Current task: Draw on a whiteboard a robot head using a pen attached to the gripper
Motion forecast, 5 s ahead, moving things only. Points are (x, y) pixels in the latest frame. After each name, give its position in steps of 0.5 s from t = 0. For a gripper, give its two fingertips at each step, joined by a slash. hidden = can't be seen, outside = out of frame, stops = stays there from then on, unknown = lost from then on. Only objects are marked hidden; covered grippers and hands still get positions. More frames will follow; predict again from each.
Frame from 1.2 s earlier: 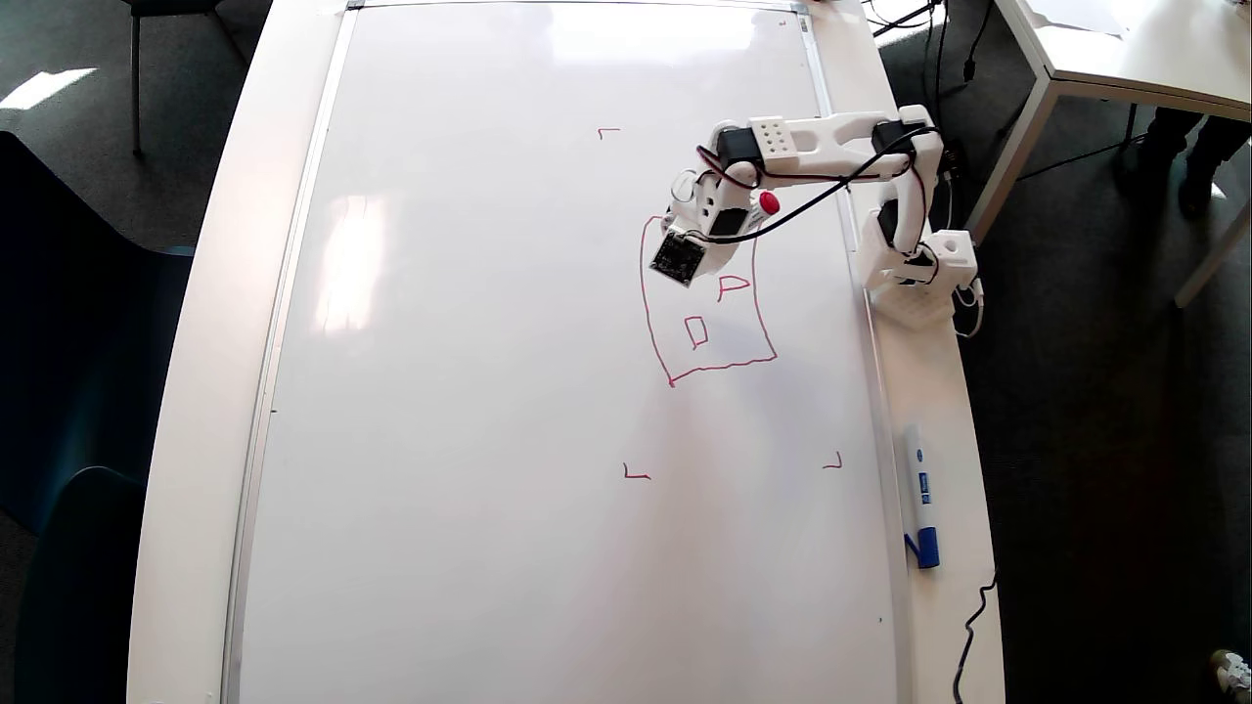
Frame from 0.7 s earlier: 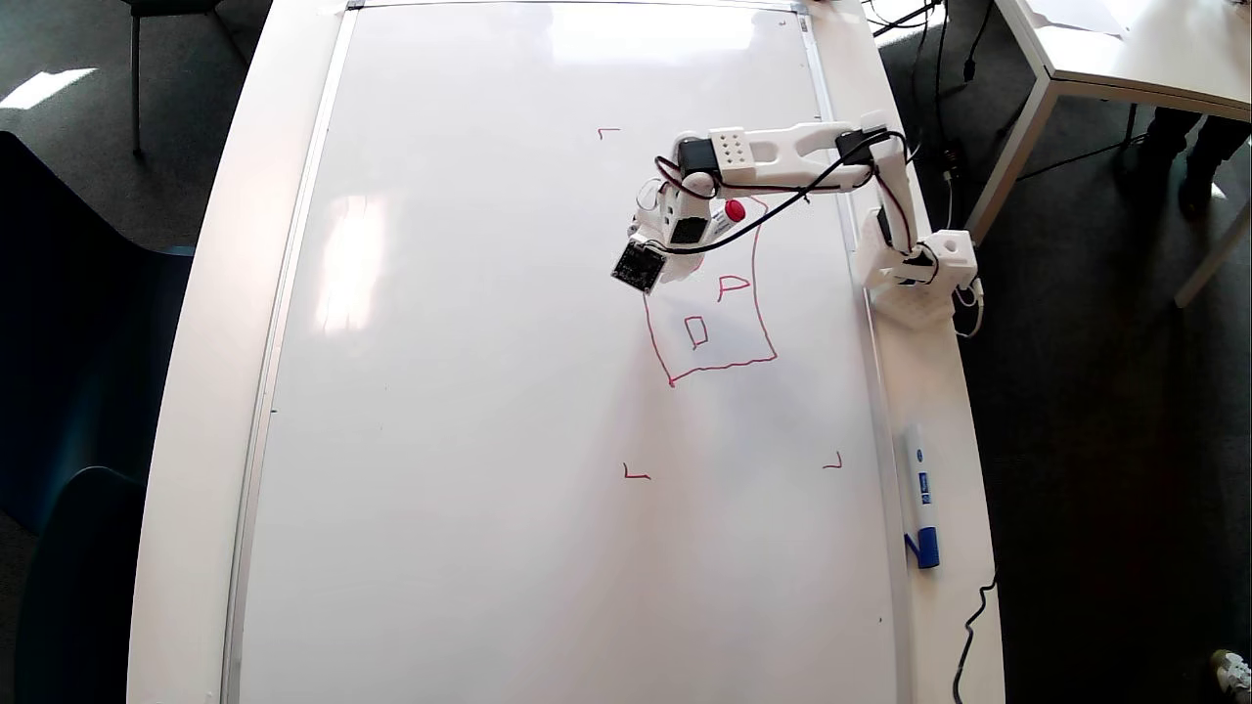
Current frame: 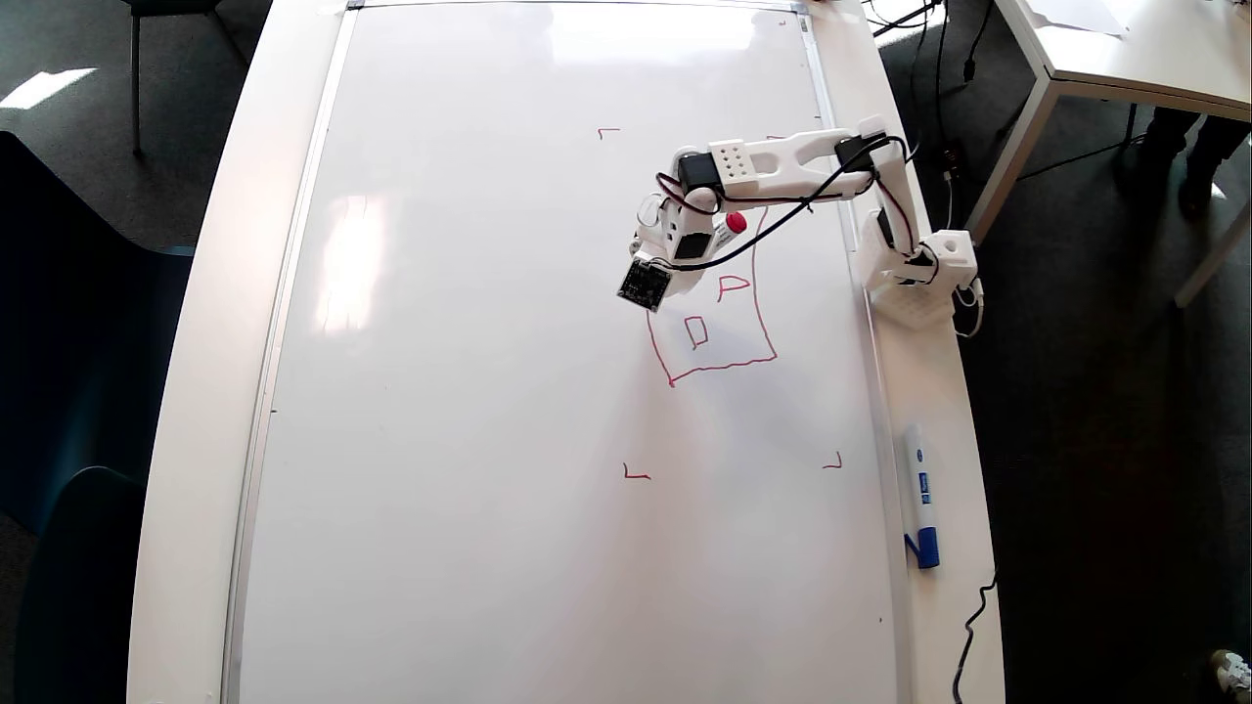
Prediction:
red whiteboard marker: (696, 256) (694, 269) (683, 272) (672, 283) (668, 297) (657, 289) (652, 270) (656, 261) (664, 263) stops
gripper: (645, 296)/(645, 296) (651, 312)/(651, 312) (633, 316)/(633, 316) (621, 319)/(621, 319) (626, 341)/(626, 341) (604, 338)/(604, 338) (594, 298)/(594, 298) (616, 298)/(616, 298) (621, 300)/(621, 299) (630, 317)/(630, 317) (616, 315)/(616, 315)

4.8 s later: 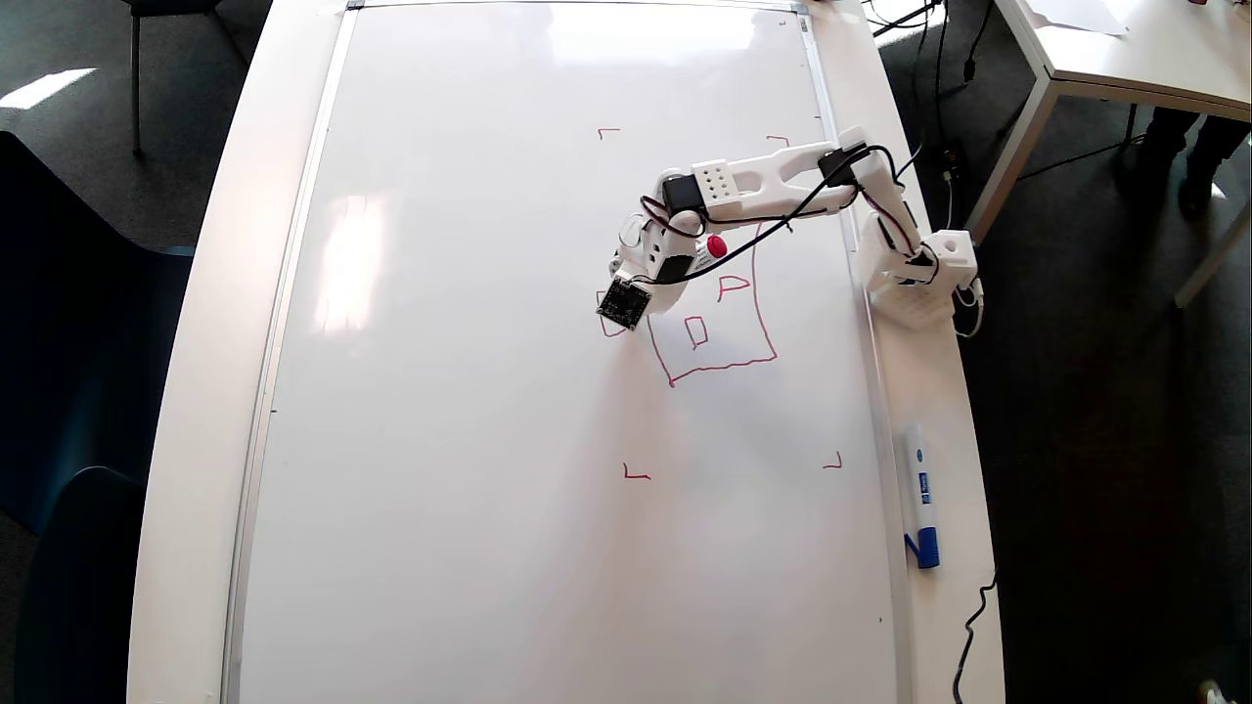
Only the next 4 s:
red whiteboard marker: (671, 274) (672, 255) (693, 229) (700, 208) (724, 172) (790, 129) (859, 96) (933, 81) (953, 85)
gripper: (630, 318)/(630, 317) (603, 297)/(603, 296) (645, 271)/(645, 270) (643, 241)/(643, 241) (687, 177)/(687, 177) (773, 120)/(773, 120) (867, 80)/(867, 80) (986, 69)/(986, 69) (1009, 76)/(1009, 76)

